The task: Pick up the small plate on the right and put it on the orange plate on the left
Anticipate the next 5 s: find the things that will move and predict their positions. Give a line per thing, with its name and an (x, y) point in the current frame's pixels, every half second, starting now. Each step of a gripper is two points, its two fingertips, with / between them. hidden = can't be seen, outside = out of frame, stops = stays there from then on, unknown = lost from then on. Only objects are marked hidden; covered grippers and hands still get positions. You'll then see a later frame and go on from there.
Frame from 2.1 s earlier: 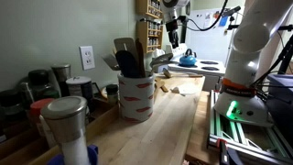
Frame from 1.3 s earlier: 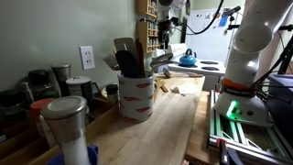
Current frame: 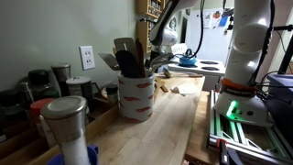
gripper: (156, 72)/(147, 73) (154, 74)/(145, 73) (154, 74)/(145, 73) (155, 75)/(147, 71) (155, 76)/(147, 70) (150, 75)/(145, 71) (148, 75)/(144, 72) (146, 75)/(145, 75) (145, 74)/(144, 74) stops

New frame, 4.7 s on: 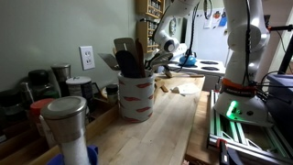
gripper: (143, 74)/(143, 73) (143, 74)/(142, 73) (141, 73)/(140, 72) (137, 71)/(137, 70) (138, 71)/(137, 71) (136, 74)/(135, 73) (129, 76)/(128, 75) (125, 80)/(124, 79) (125, 84)/(125, 83) stops

